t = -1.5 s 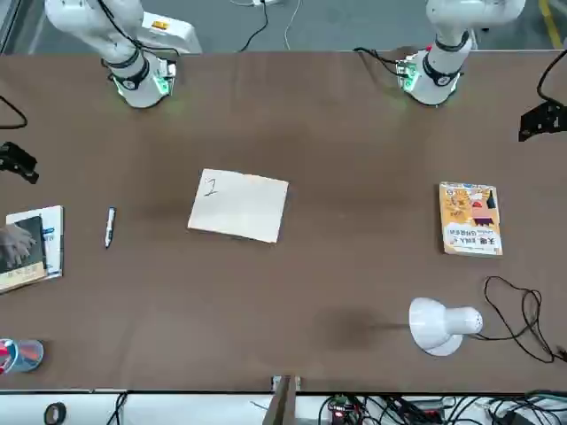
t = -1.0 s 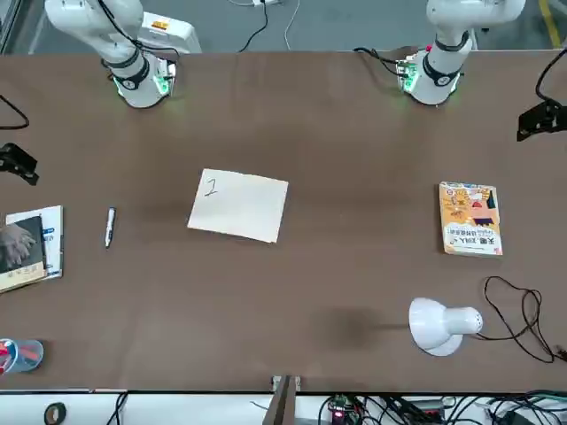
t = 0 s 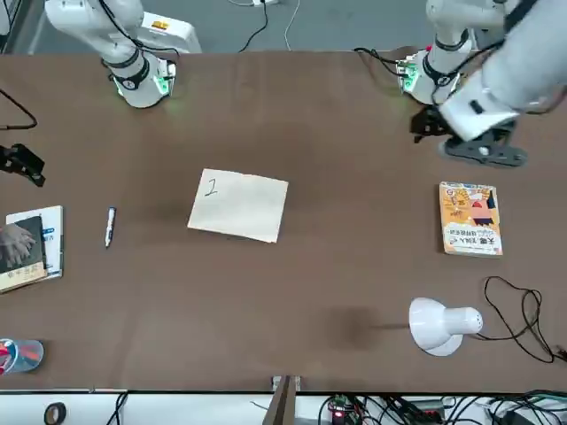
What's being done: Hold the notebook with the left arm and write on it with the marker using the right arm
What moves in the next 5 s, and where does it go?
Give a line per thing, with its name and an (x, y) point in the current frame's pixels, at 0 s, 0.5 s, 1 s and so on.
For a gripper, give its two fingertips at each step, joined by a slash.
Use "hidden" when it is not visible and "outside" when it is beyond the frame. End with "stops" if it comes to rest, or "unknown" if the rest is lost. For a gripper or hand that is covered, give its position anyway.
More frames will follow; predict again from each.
left gripper: (41, 186)/(0, 180) (48, 193)/(5, 189) (56, 200)/(10, 198) (63, 205)/(18, 205) (57, 199)/(9, 199) (44, 196)/(1, 191) (32, 188)/(0, 180) (32, 183)/(0, 175) (29, 180)/(0, 170) (29, 175)/(0, 165) (27, 172)/(0, 162)
right gripper: (416, 143)/(459, 145) (358, 143)/(400, 145) (300, 143)/(341, 144) (262, 149)/(301, 150) (254, 167)/(286, 168) (257, 184)/(286, 184) (259, 190)/(288, 190) (262, 195)/(290, 195) (262, 198)/(288, 198) stops

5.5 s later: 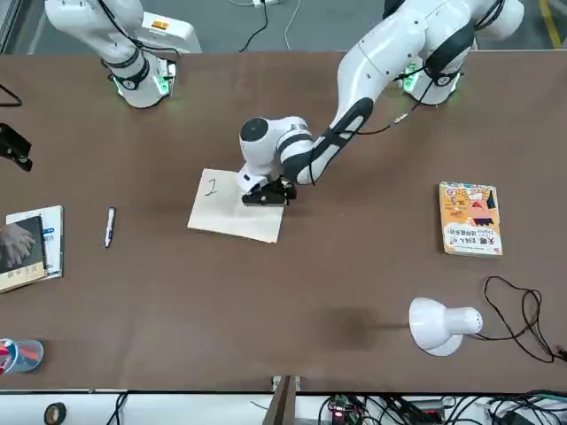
left gripper: (27, 170)/(0, 161) (27, 170)/(0, 161) (27, 170)/(0, 161) (28, 170)/(0, 162) (30, 175)/(0, 167) (34, 195)/(1, 189) (47, 220)/(6, 225) (79, 242)/(45, 248) (97, 239)/(67, 249) (110, 231)/(82, 245) (113, 228)/(85, 239)

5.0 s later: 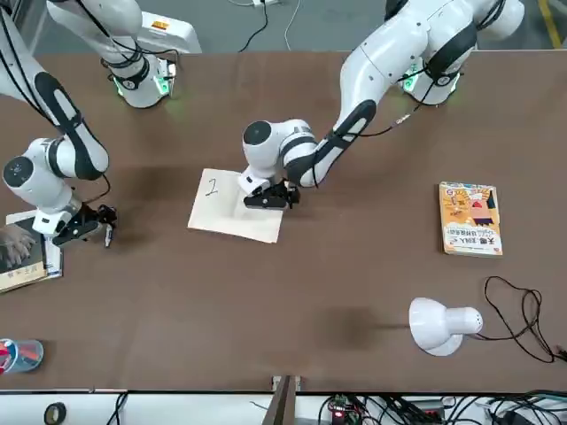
left gripper: (113, 228)/(85, 239) (115, 227)/(89, 236) (119, 226)/(93, 234) (121, 225)/(95, 234) (121, 224)/(96, 233) (121, 224)/(96, 232) (119, 224)/(98, 231) (113, 226)/(100, 230) (107, 227)/(99, 229) (107, 227)/(101, 229) (118, 222)/(113, 225)

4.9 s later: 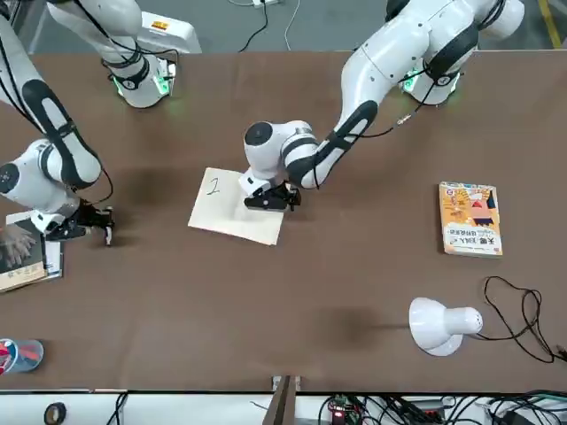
white marker pen: (109, 226) (136, 214) (159, 207) (181, 197) (196, 190) (203, 186) (206, 185) stops
left gripper: (112, 224)/(107, 227) (140, 213)/(138, 216) (161, 207)/(159, 210) (184, 198)/(183, 200) (199, 191)/(198, 194) (206, 187)/(205, 190) (208, 186)/(207, 189) stops

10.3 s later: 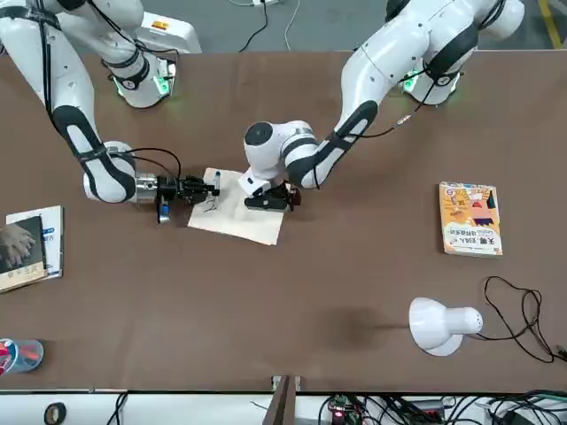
white marker pen: (217, 189) (220, 190) (222, 190) (217, 194) (197, 194) (161, 196) (126, 202) (107, 214) (104, 215) (101, 216) (99, 216)
left gripper: (220, 191)/(219, 194) (222, 192)/(222, 194) (224, 192)/(223, 195) (219, 195)/(218, 198) (200, 194)/(199, 197) (165, 195)/(163, 198) (129, 199)/(127, 203) (110, 211)/(107, 214) (108, 212)/(103, 215) (105, 213)/(100, 215) (104, 213)/(97, 215)
right gripper: (268, 206)/(292, 211) (268, 206)/(292, 211) (268, 206)/(292, 211) (268, 206)/(292, 211) (268, 206)/(292, 211) (268, 206)/(292, 211) (267, 206)/(292, 211) (268, 207)/(293, 211) (275, 208)/(303, 213) (283, 209)/(312, 214) (287, 210)/(317, 215)

